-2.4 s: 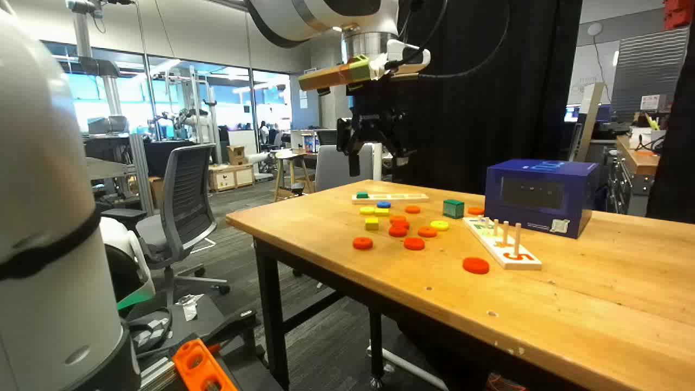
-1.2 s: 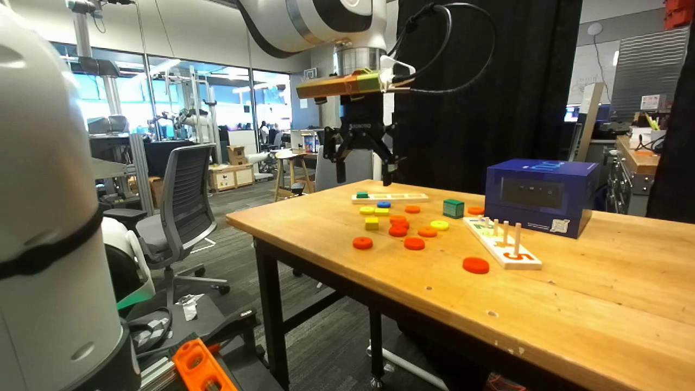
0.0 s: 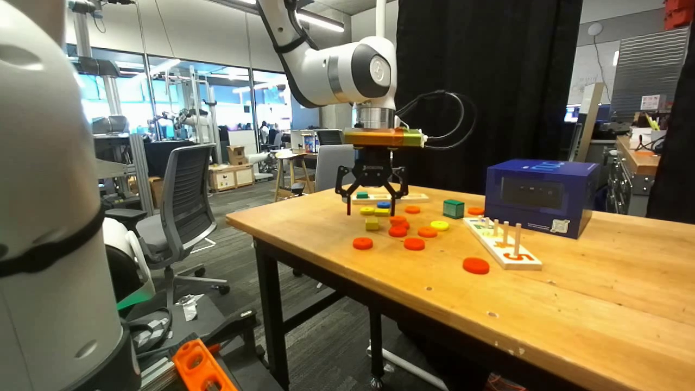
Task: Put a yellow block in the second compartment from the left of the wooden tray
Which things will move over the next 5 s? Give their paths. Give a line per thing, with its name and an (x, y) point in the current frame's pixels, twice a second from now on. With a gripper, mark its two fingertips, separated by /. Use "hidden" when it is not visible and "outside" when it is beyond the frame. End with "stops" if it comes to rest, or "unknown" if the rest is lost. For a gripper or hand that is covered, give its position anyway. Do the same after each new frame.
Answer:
yellow block: (371, 223) (371, 223) (372, 222) (373, 222) (373, 222) (374, 212) (375, 186) (378, 182) (377, 185) (380, 191) (380, 193)
gripper: (391, 215)/(351, 214) (393, 221)/(354, 220) (396, 224)/(359, 223) (387, 226)/(372, 226) (385, 226)/(370, 225) (382, 214)/(368, 214) (383, 189)/(370, 189) (385, 183)/(372, 184) (383, 188)/(372, 188) (387, 193)/(376, 193) (388, 196)/(377, 195)

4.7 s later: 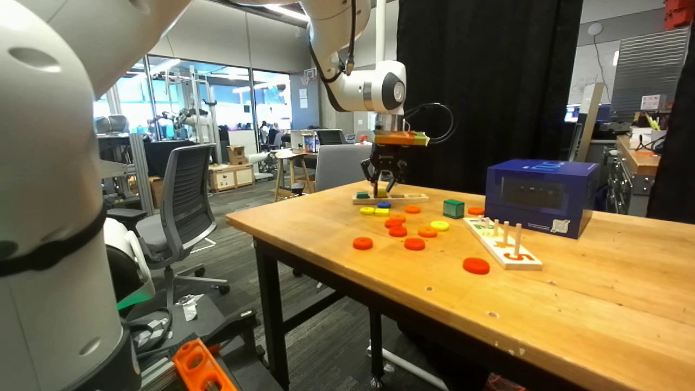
gripper: (388, 195)/(377, 195) (387, 195)/(376, 195) (384, 193)/(373, 193) (385, 196)/(371, 194) (394, 192)/(365, 189) (391, 178)/(362, 176) (389, 158)/(358, 157) (390, 174)/(358, 172) (382, 210)/(347, 203) (354, 215)/(317, 207) (359, 189)/(322, 181)

